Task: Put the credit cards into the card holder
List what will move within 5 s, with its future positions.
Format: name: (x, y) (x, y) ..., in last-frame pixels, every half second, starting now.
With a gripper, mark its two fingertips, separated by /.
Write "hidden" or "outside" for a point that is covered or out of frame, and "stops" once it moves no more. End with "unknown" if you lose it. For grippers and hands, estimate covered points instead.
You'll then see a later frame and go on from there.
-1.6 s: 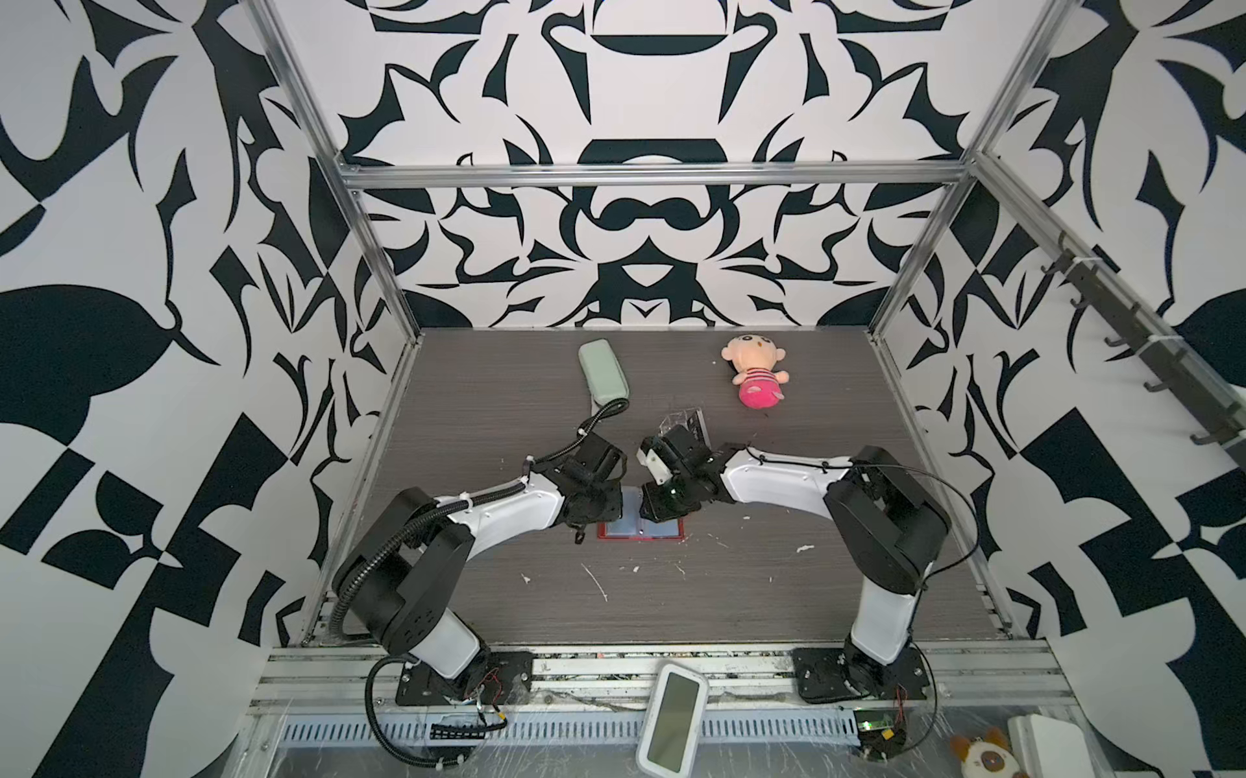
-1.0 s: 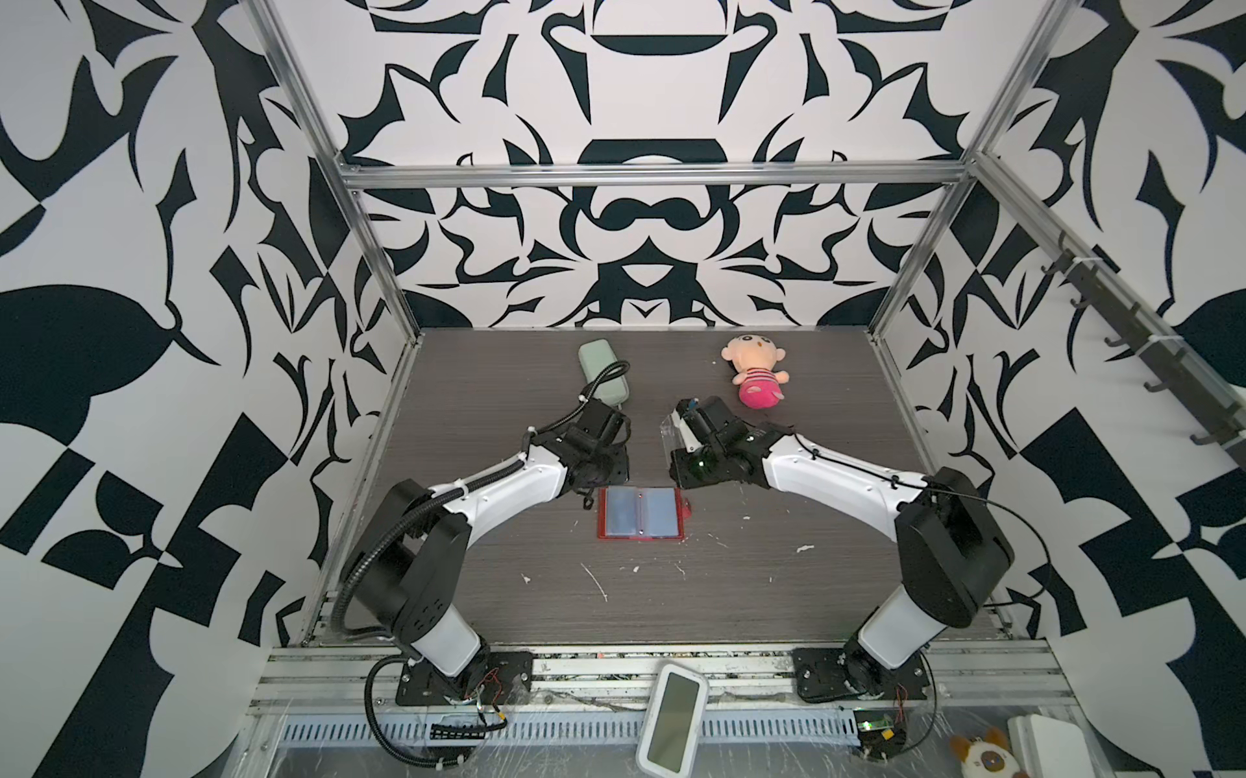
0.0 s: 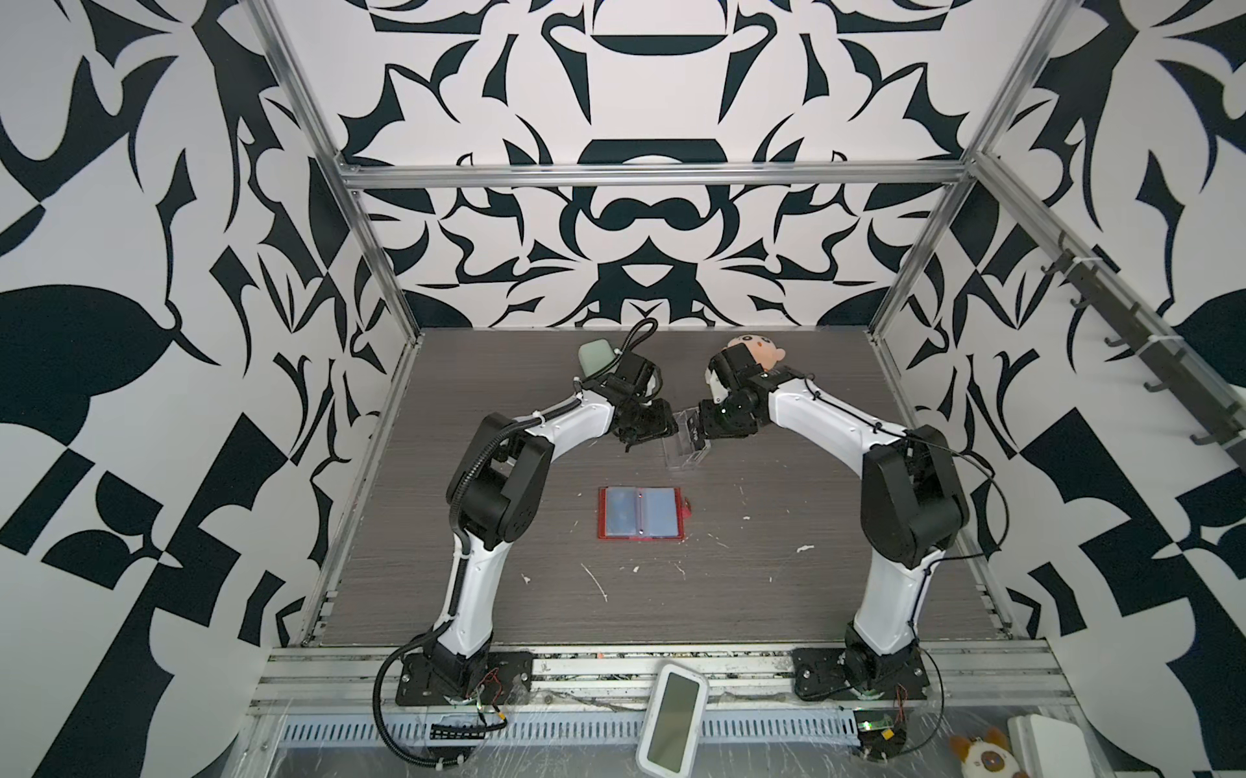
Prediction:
black credit card: (695, 434) (696, 435) (697, 435) (698, 436) (698, 437) (699, 438) (699, 438) (701, 438) (701, 436) (709, 426) (705, 457)

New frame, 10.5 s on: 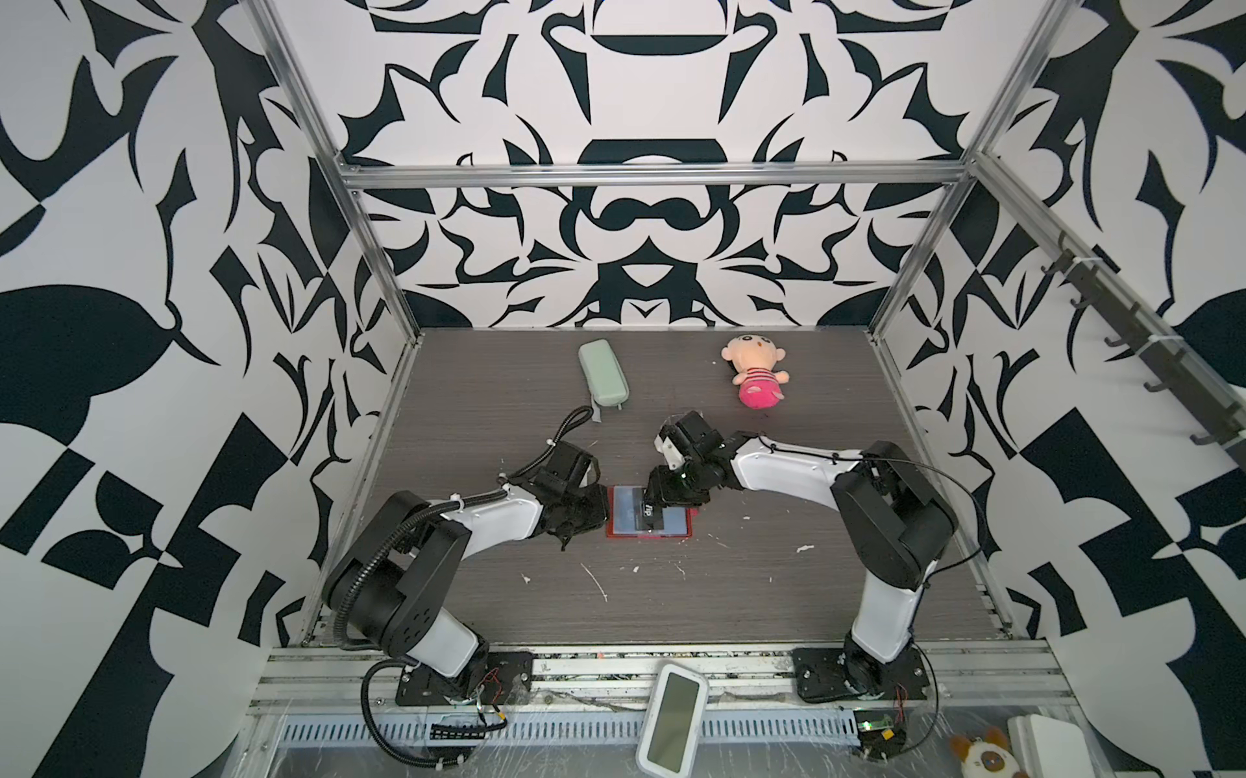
black credit card: (650, 510) (648, 510) (644, 510) (641, 510) (634, 510) stops
robot's left gripper: (608, 515)/(608, 515) (608, 515)/(608, 515) (608, 515)/(608, 515) (608, 515)/(608, 515) (608, 515)/(609, 515) (608, 515)/(609, 515) (602, 516)/(606, 514) (607, 493)/(625, 490) (644, 501)/(658, 499) (653, 505)/(663, 503) (659, 506)/(665, 504)
robot's right gripper: (645, 501)/(664, 501) (661, 503)/(671, 501) (669, 507)/(669, 507) (658, 509)/(658, 509) (649, 511)/(649, 511) (645, 514)/(645, 514) (648, 513)/(648, 513) (681, 504)/(681, 504) (681, 514)/(681, 514) stops

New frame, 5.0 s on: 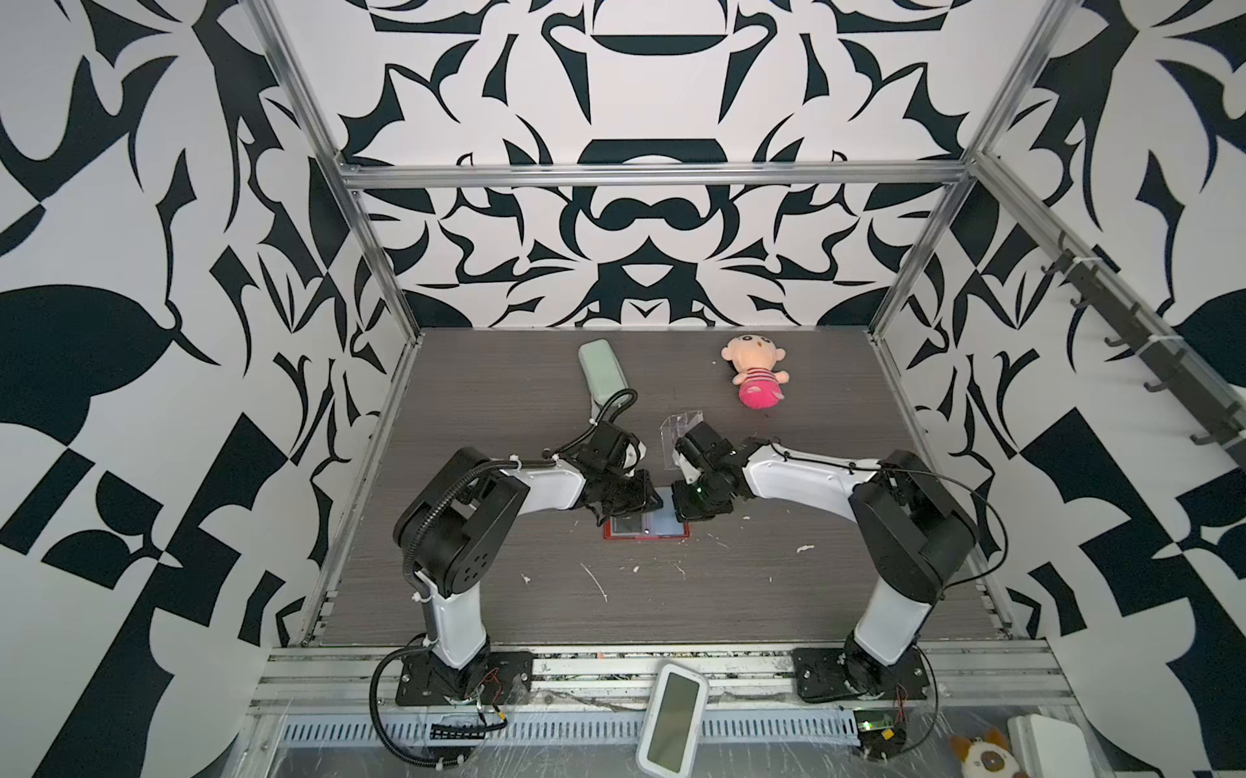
robot's left gripper: (660, 506)/(665, 504) (657, 498)/(658, 498) (656, 496)/(656, 496) (622, 486)/(640, 484) (612, 489)/(621, 488) (616, 503)/(624, 502) (629, 455)/(645, 454) (652, 429)/(671, 426) (660, 434)/(677, 430) stops
robot's right gripper: (680, 515)/(680, 515) (687, 508)/(687, 508) (677, 510)/(677, 510) (648, 506)/(654, 505) (631, 511)/(637, 510) (643, 490)/(649, 490) (693, 457)/(700, 457) (708, 437)/(722, 438) (697, 430)/(714, 430) stops

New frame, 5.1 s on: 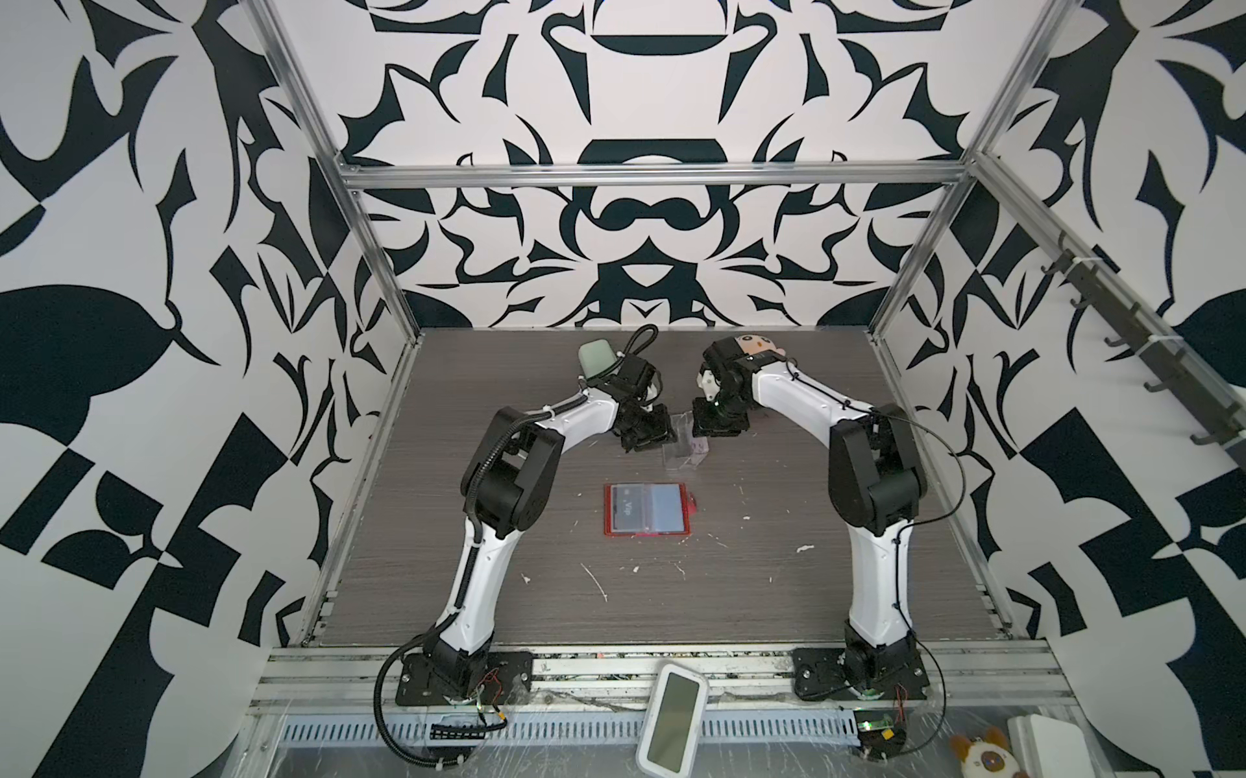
pale pink credit card: (699, 438) (699, 438) (699, 438) (700, 438) (701, 438) (704, 427) (701, 446) (683, 479) (668, 502) (660, 505) (656, 508)
robot's left gripper: (664, 440)/(678, 435) (664, 441)/(678, 436) (664, 441)/(678, 436) (664, 441)/(678, 436) (665, 441)/(678, 436) (664, 433)/(683, 428) (634, 431)/(656, 429) (593, 503)/(614, 500) (601, 514)/(616, 510) (608, 513)/(619, 509) (614, 510)/(618, 508)
robot's right gripper: (694, 434)/(709, 434) (698, 431)/(713, 430) (700, 430)/(709, 428) (701, 429)/(709, 428) (701, 427)/(701, 427) (702, 419)/(702, 419) (702, 438)/(702, 438) (685, 475)/(685, 475) (667, 496)/(667, 496) (657, 501)/(657, 501) (657, 503)/(657, 503)

